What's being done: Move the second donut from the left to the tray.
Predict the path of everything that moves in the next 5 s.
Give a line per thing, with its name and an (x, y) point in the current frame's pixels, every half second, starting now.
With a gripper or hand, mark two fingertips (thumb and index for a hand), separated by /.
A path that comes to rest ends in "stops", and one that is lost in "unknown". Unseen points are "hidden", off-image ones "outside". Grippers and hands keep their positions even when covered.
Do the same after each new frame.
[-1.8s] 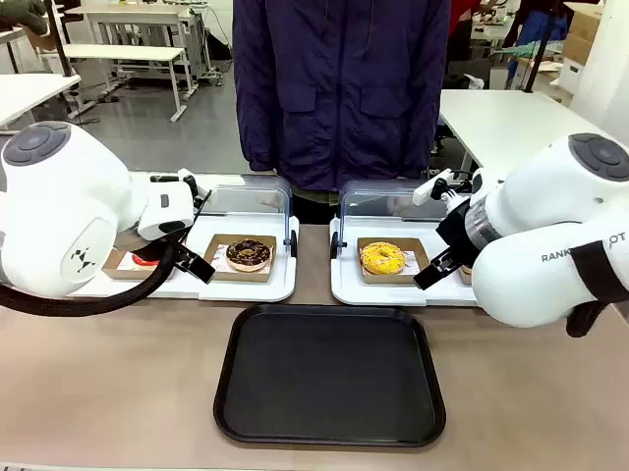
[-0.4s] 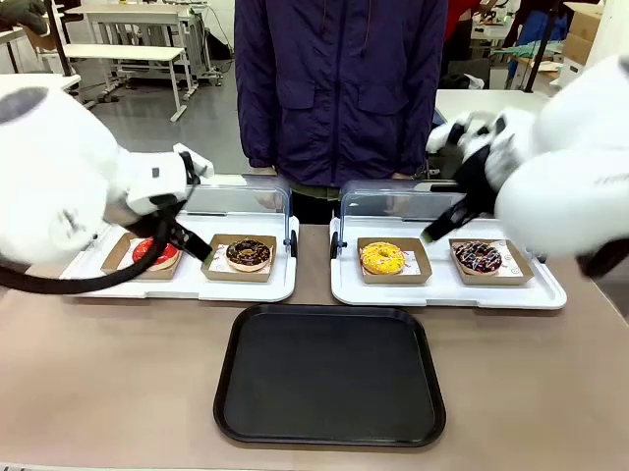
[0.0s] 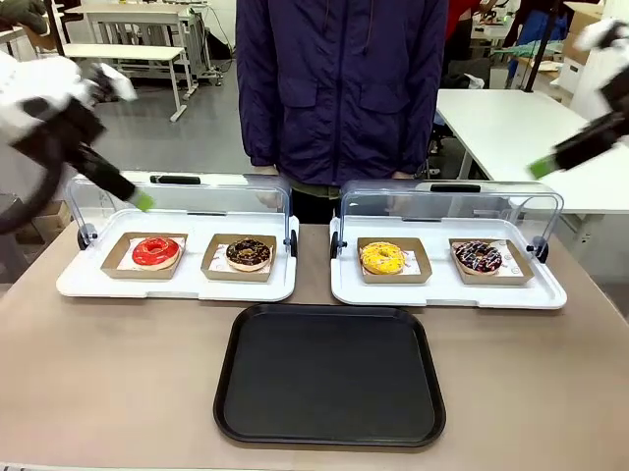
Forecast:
hand on the left: (279, 198)/(272, 207) (281, 198)/(274, 207) (282, 198)/(275, 207) (283, 199)/(276, 208) (283, 199)/(277, 208) (284, 199)/(277, 208) (284, 199)/(277, 208) (281, 198)/(274, 206) (267, 169)/(262, 184) (242, 140)/(238, 167) (242, 155)/(239, 183)
robot's left gripper: (147, 207)/(127, 187) (49, 196)/(53, 171) (31, 195)/(40, 167) stops
robot's right gripper: (561, 158)/(535, 175) outside outside outside outside stops

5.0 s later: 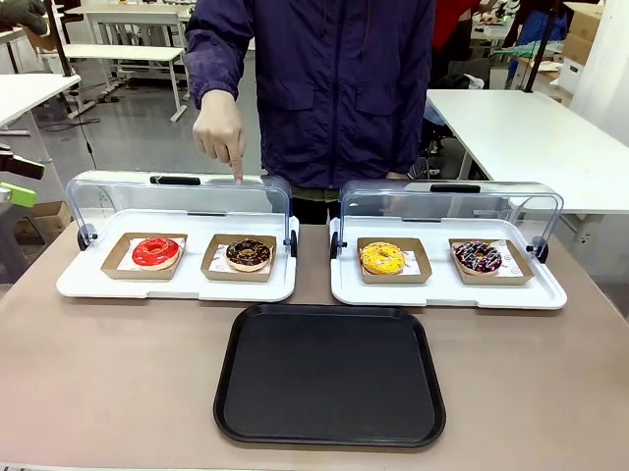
hand on the right: (382, 204)/(387, 214) (366, 199)/(371, 209) (366, 199)/(371, 209) (382, 202)/(387, 212) (396, 203)/(401, 213) stops
robot's left gripper: (33, 199)/(42, 172) (33, 199)/(42, 172) (33, 199)/(42, 172) (50, 193)/(59, 165) (144, 218)/(153, 186) (179, 267)/(193, 235) (201, 282)/(213, 250) (200, 278)/(212, 247) (206, 282)/(217, 251) (209, 284)/(220, 254) (212, 283)/(219, 263)

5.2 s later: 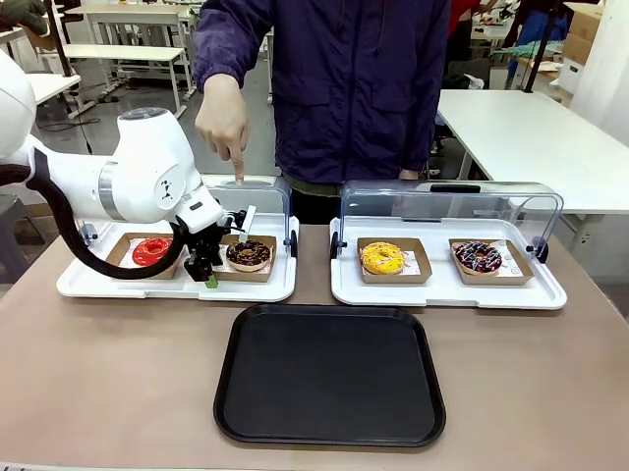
chocolate sprinkle donut in paper box: (240, 257) (242, 255) (241, 255) (241, 248) (241, 242) (241, 252) (242, 263) (280, 289) (327, 319) (347, 343) (340, 360)
hand on the left: (245, 149)/(240, 183) (245, 149)/(241, 183) (245, 149)/(241, 183) (260, 162)/(252, 185) (284, 197)/(277, 207) (287, 196)/(281, 207) stops
robot's left gripper: (216, 277)/(217, 273) (216, 280)/(218, 274) (216, 277)/(216, 277) (218, 272)/(218, 271) (210, 256)/(210, 255) (205, 280)/(205, 279) (211, 295)/(212, 294) (232, 307)/(232, 306) (296, 347)/(296, 346) (316, 378)/(316, 377) (309, 397)/(309, 396)

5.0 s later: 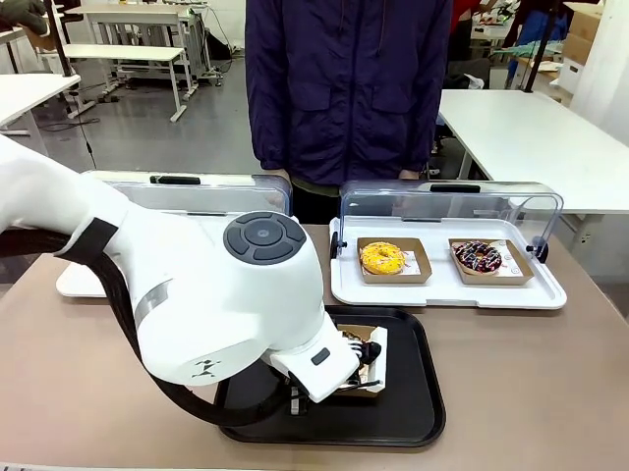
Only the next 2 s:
robot's left gripper: (309, 397)/(309, 396) (308, 407)/(309, 386) (315, 401)/(315, 370) (303, 388)/(303, 334) (306, 390)/(306, 338)

